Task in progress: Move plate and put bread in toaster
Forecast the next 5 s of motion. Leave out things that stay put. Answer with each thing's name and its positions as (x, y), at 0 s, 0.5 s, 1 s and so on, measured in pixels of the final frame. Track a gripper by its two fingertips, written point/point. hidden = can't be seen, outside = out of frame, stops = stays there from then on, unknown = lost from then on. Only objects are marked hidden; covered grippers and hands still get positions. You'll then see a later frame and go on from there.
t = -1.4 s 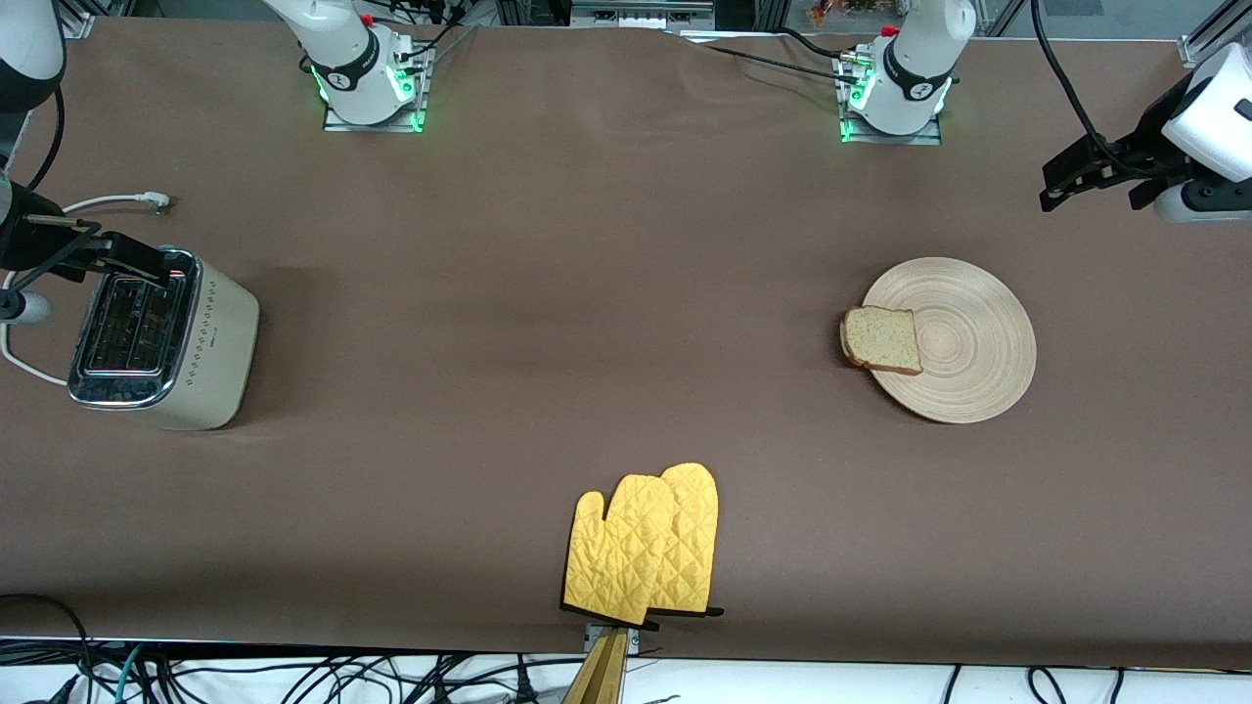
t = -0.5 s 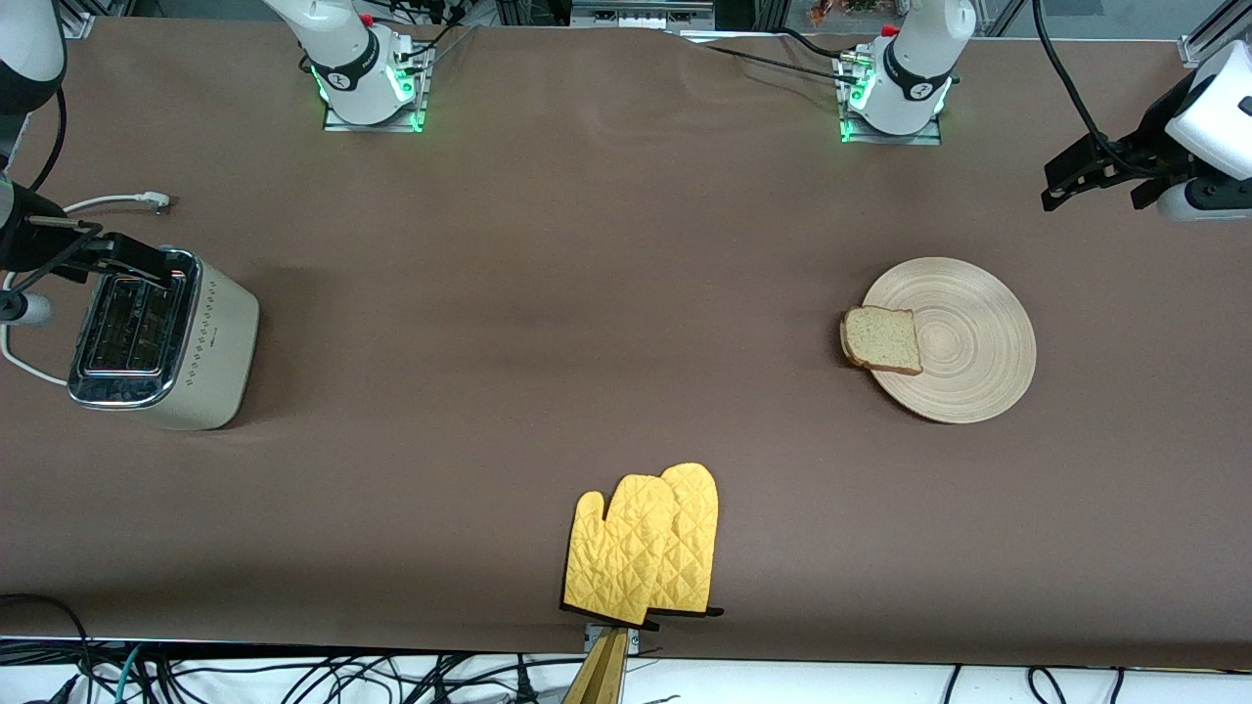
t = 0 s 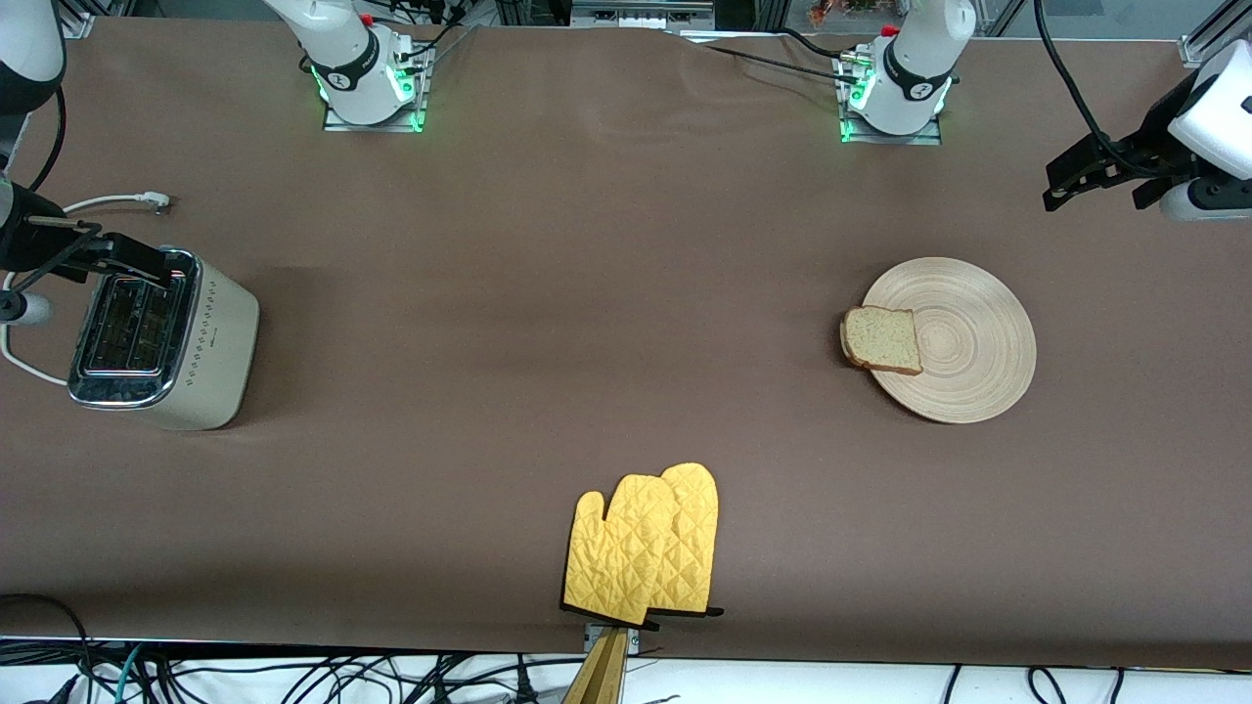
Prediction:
robot's left gripper: (1049, 203)/(1131, 200) (1051, 203)/(1133, 200) (1058, 203)/(1141, 199) (1061, 203)/(1144, 199) (1061, 205)/(1144, 200) (1059, 208)/(1141, 204) (1078, 226)/(1156, 219) (1120, 261)/(1177, 259) (1100, 310)/(1136, 315) (1048, 318)/(1067, 328) (1000, 320)/(1016, 333)

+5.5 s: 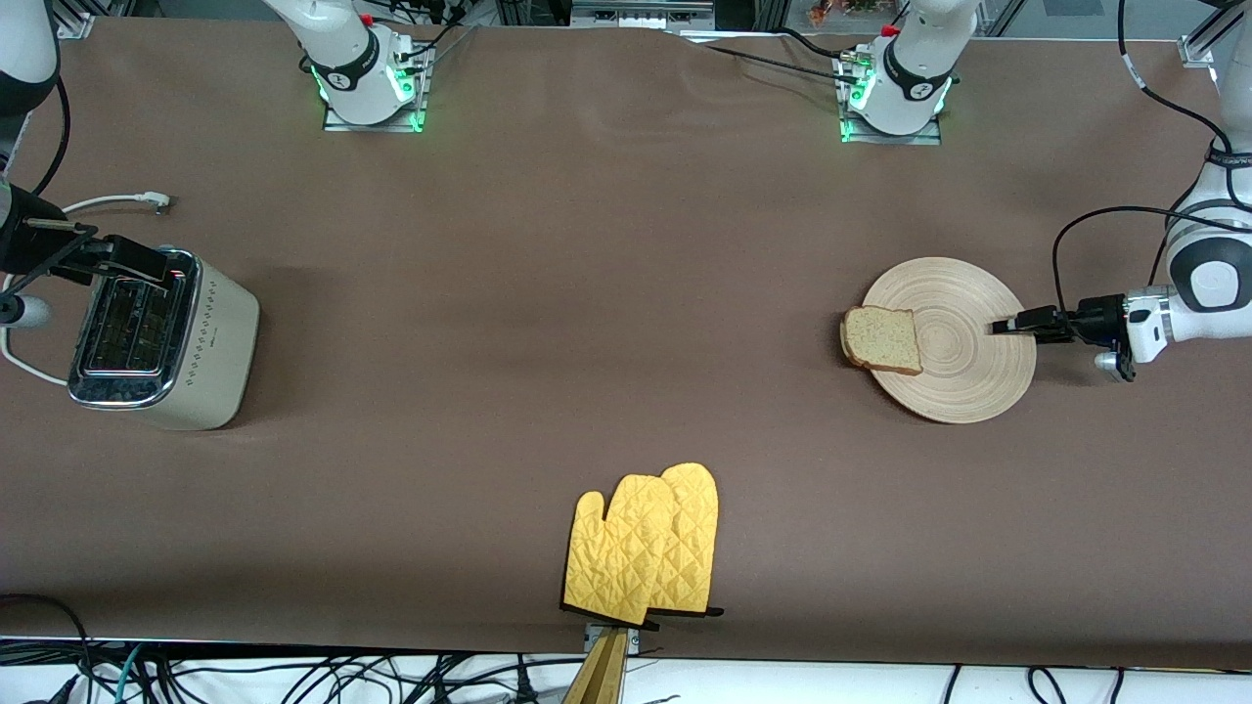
round wooden plate: (949, 340) (948, 340) (931, 344) (889, 352) (826, 350) (721, 348) (608, 350) (582, 342) (574, 344) (573, 355) (573, 362)
slice of bread: (880, 340) (880, 337) (861, 339) (815, 341) (756, 335) (651, 332) (538, 344) (515, 339) (511, 343) (512, 355) (516, 355)
robot's left gripper: (995, 328)/(1004, 335) (995, 334)/(998, 336) (982, 341)/(985, 343) (947, 355)/(949, 358) (890, 356)/(890, 358) (780, 358)/(780, 360) (666, 348)/(668, 350) (637, 337)/(641, 339) (631, 339)/(635, 340) (632, 352)/(641, 354) (675, 382)/(685, 384)
robot's right gripper: (93, 278)/(167, 282) (94, 278)/(167, 282) (94, 278)/(168, 282) (94, 278)/(167, 282) (93, 278)/(167, 282) (94, 278)/(167, 283) (98, 281)/(171, 285) (101, 282)/(174, 286) (117, 290)/(188, 294) (141, 300)/(209, 304) (252, 331)/(308, 334)

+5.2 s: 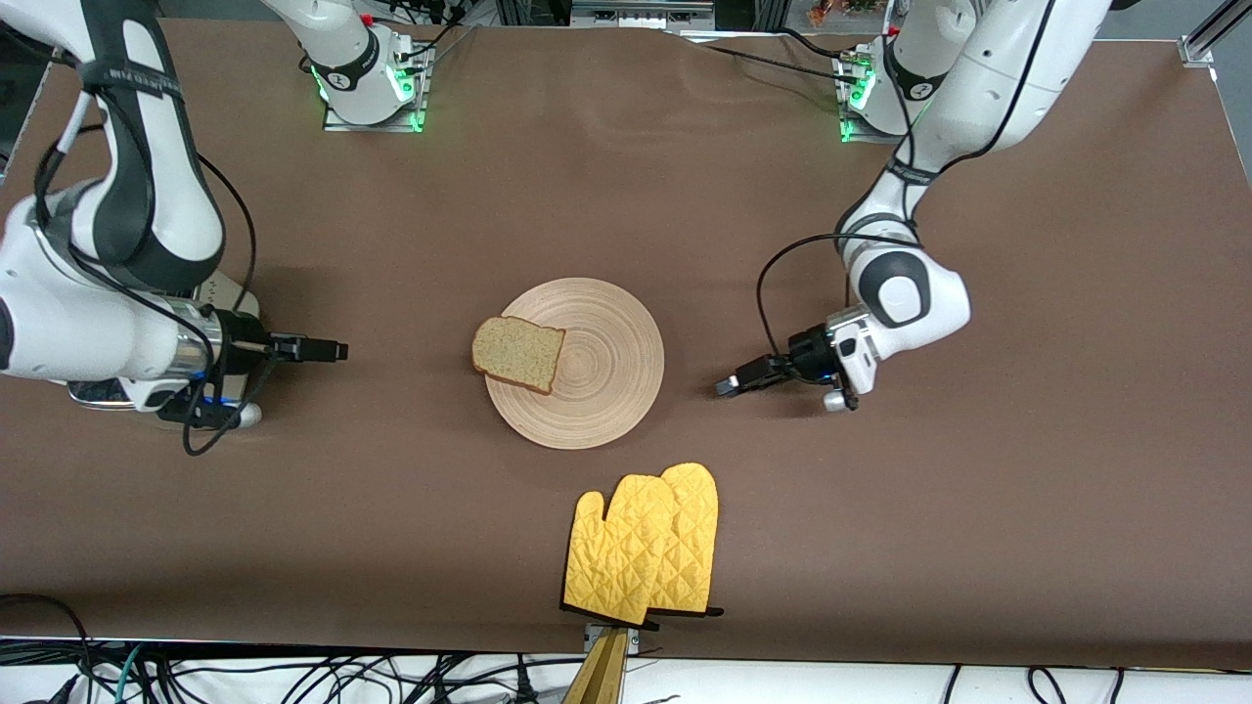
slice of bread: (518, 354) (518, 354) (518, 354) (518, 354) (518, 354) (518, 354) (519, 353) (520, 353) (518, 360) (500, 369) (459, 370)
robot's left gripper: (716, 390)/(724, 392) (816, 390)/(839, 401) (919, 358)/(963, 373) (974, 272)/(1040, 280) (1052, 246)/(1129, 249) (1030, 258)/(1106, 253) (1032, 263)/(1107, 259) (1036, 256)/(1112, 256) (1026, 266)/(1100, 267) (1028, 272)/(1102, 273) (1023, 276)/(1096, 277)
robot's right gripper: (291, 346)/(341, 350) (371, 365)/(416, 370) (416, 372)/(459, 378) (444, 362)/(484, 369) (451, 348)/(491, 356) (453, 342)/(493, 355) (465, 332)/(505, 345) (485, 336)/(498, 340) (488, 345)/(494, 347) (472, 353)/(477, 353) (429, 358)/(435, 358)

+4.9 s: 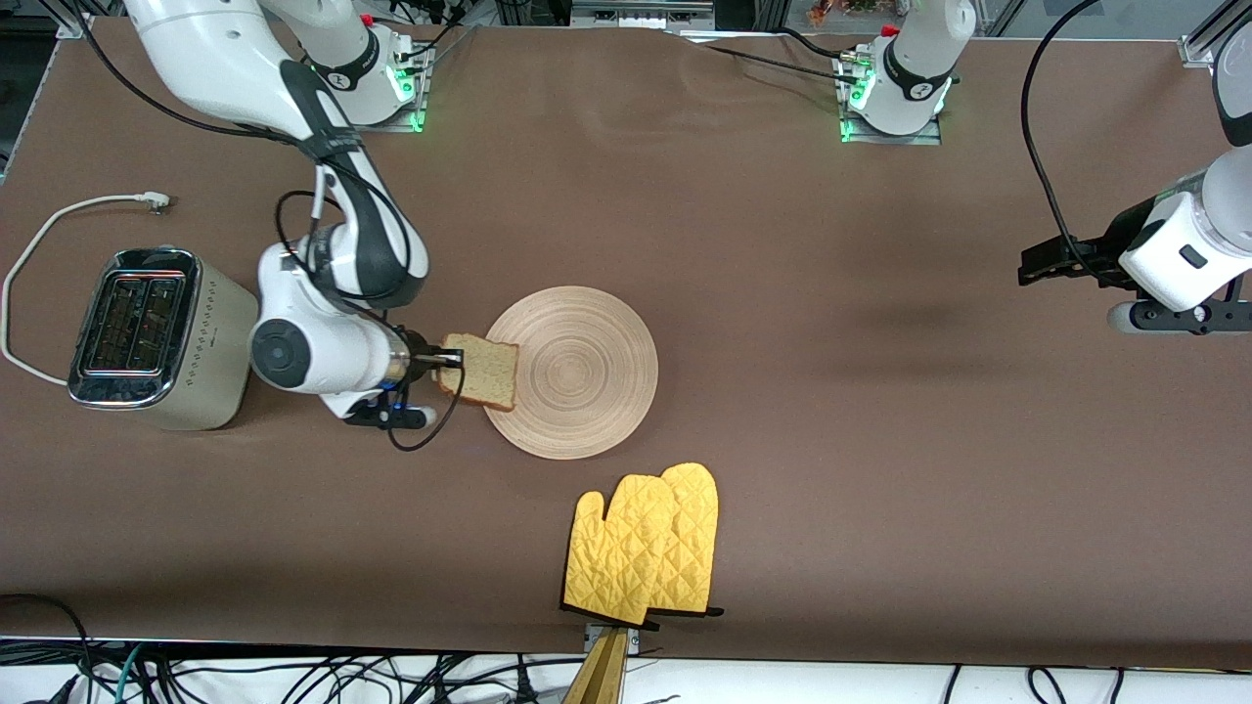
slice of bread: (477, 372) (381, 362) (240, 321) (116, 301) (76, 300) (63, 304) (84, 315) (93, 324) (102, 330) stops
robot's left gripper: (1023, 276)/(1096, 277) (1027, 269)/(1101, 270) (1018, 269)/(1095, 271) (1026, 263)/(1103, 269) (1008, 257)/(1086, 265) (1011, 235)/(1091, 243) stops
robot's right gripper: (444, 358)/(449, 358) (350, 344)/(356, 345) (207, 294)/(215, 295) (74, 273)/(82, 275) (31, 279)/(40, 280) (21, 283)/(30, 284) (49, 297)/(57, 297) (65, 311)/(72, 312) (90, 322)/(96, 323) (105, 326)/(111, 327) (92, 331)/(125, 334)

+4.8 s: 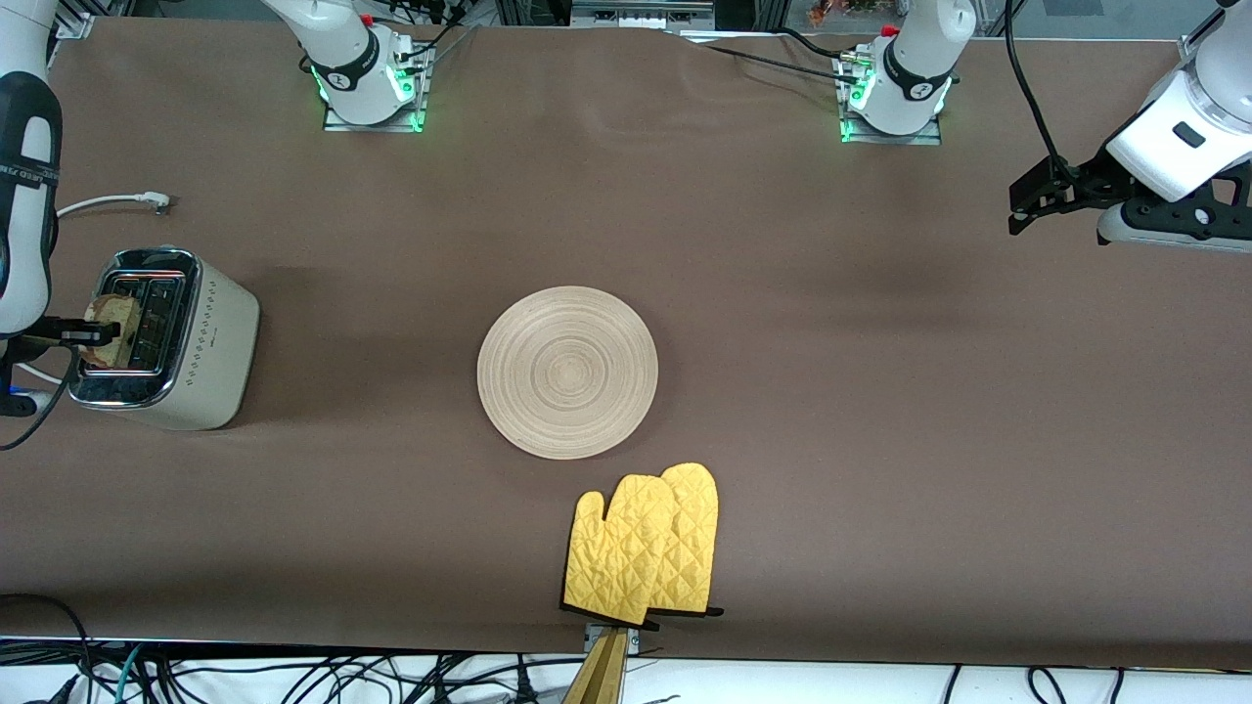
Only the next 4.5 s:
robot's right gripper: (102, 327)/(117, 329) (43, 328)/(106, 334) (24, 295)/(93, 299) (93, 299)/(164, 292) (131, 286)/(203, 282) (98, 283)/(172, 277) (84, 247)/(161, 241) stops

